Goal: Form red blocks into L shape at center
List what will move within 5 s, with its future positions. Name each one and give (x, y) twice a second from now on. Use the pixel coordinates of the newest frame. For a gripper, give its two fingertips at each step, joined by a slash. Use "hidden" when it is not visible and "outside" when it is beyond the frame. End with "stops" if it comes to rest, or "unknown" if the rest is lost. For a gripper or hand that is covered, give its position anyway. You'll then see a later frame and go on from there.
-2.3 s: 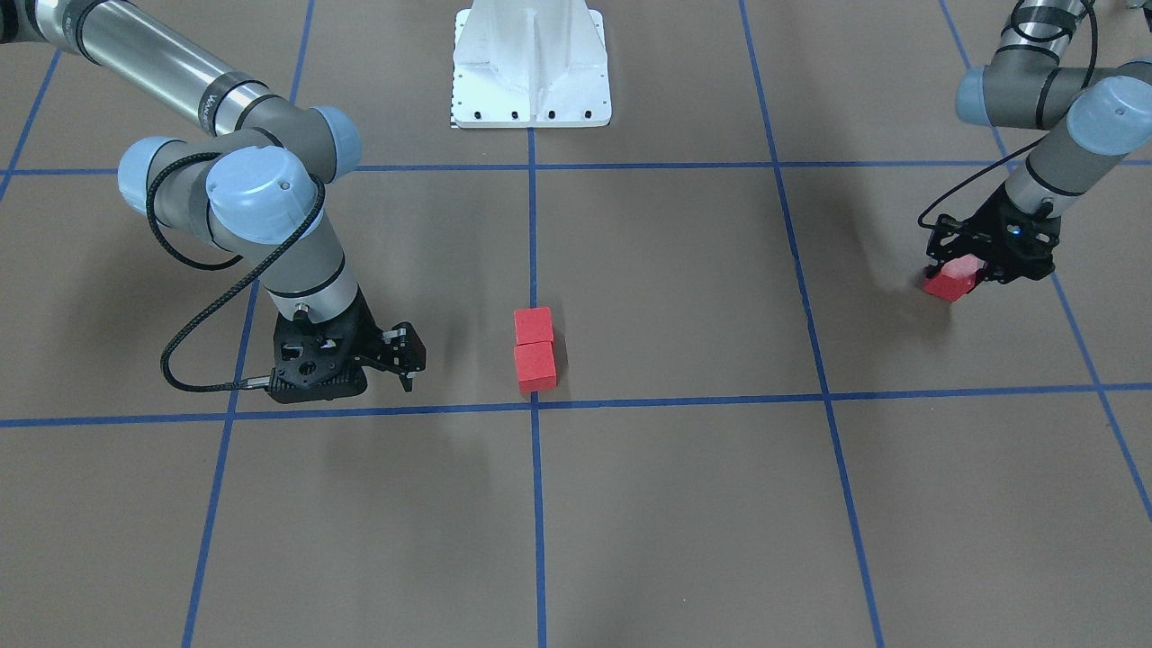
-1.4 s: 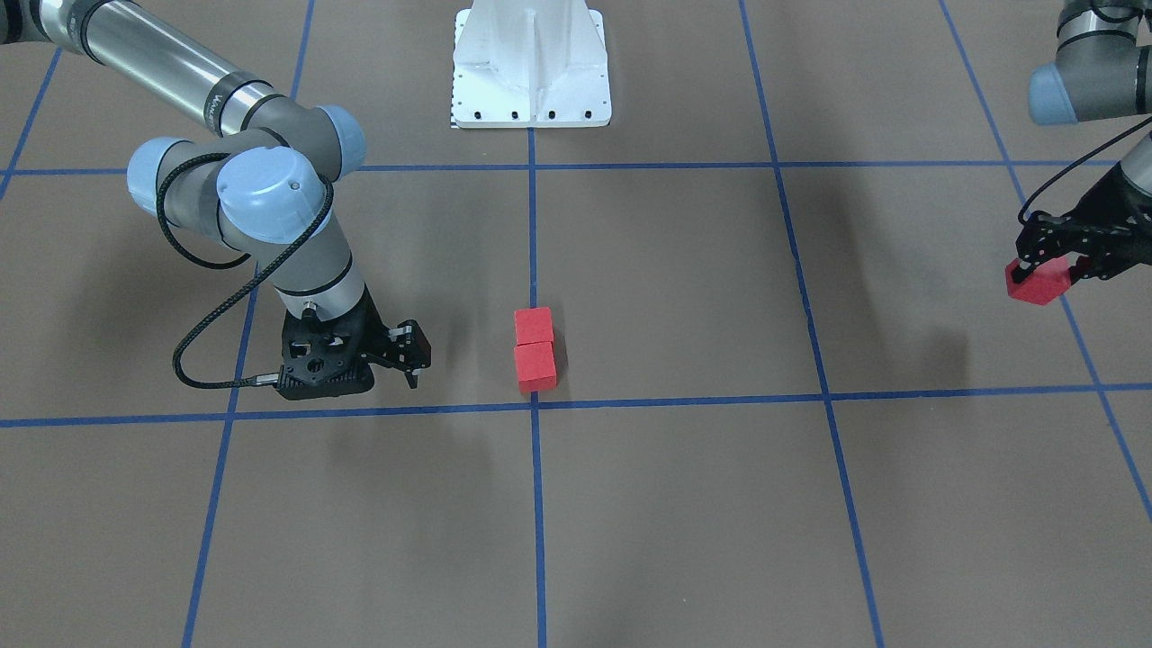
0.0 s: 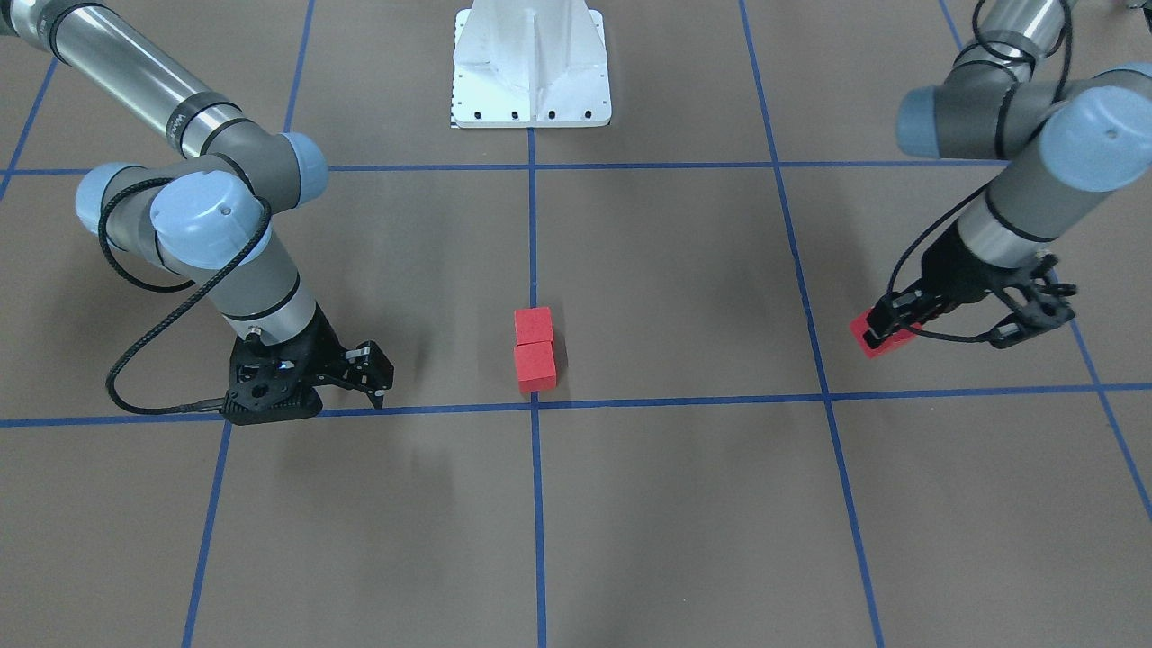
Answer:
red block: (880, 335) (801, 342) (722, 349) (654, 355) (648, 360) (629, 371) (607, 383) (604, 378) (601, 373) stops
robot's left gripper: (901, 332)/(870, 343) (764, 342)/(739, 363) (687, 349)/(664, 373) (660, 348)/(635, 371) (655, 350)/(630, 374) (627, 367)/(612, 399) (615, 368)/(612, 404) (606, 358)/(605, 392) (600, 353)/(599, 388) stops
robot's right gripper: (377, 404)/(307, 412) (311, 417)/(236, 417) (278, 419)/(202, 420) (276, 416)/(199, 418) (276, 416)/(199, 417) (275, 415)/(198, 415) (272, 416)/(195, 416) stops

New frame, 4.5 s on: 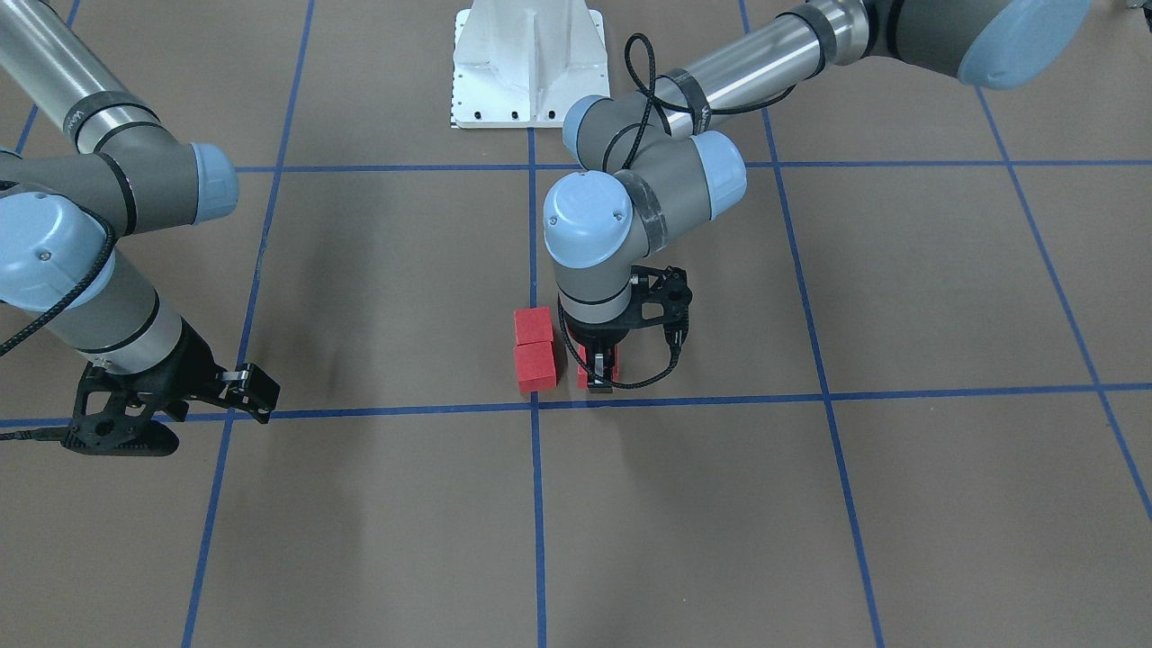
red block: (598, 367) (595, 366) (592, 365) (583, 362) stops
robot's left gripper: (604, 350)/(603, 384) (604, 348)/(605, 382) (598, 346)/(602, 379) (590, 339)/(594, 373) (582, 340)/(585, 373) (581, 341)/(585, 374) (582, 342)/(586, 375) (580, 342)/(585, 375) (578, 341)/(583, 374) (578, 340)/(582, 375) (576, 326)/(582, 384)

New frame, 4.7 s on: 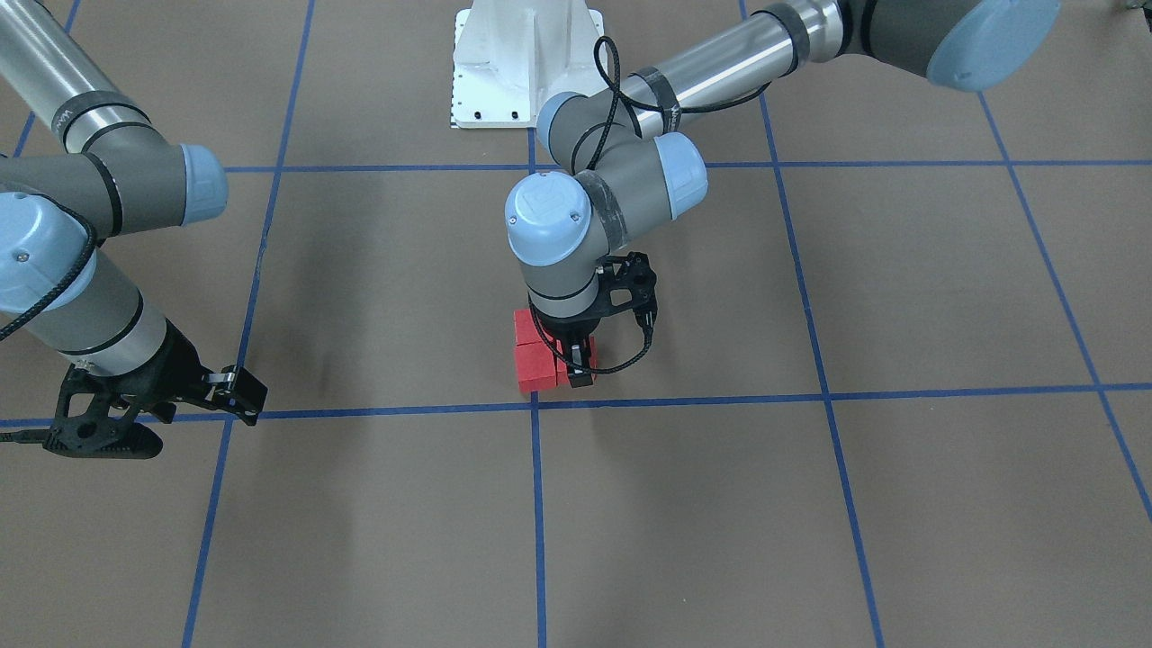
robot's left gripper: (576, 331)/(582, 380) (577, 328)/(584, 386) (594, 316)/(602, 376) (681, 265)/(668, 324) (822, 276)/(782, 327) (990, 287)/(926, 319) outside/(1094, 303) outside/(1147, 296) outside/(1150, 292) outside outside
robot's right gripper: (252, 418)/(176, 417) (252, 419)/(175, 417) (250, 420)/(173, 418) (241, 422)/(164, 420) (145, 435)/(62, 434) outside outside outside outside outside outside

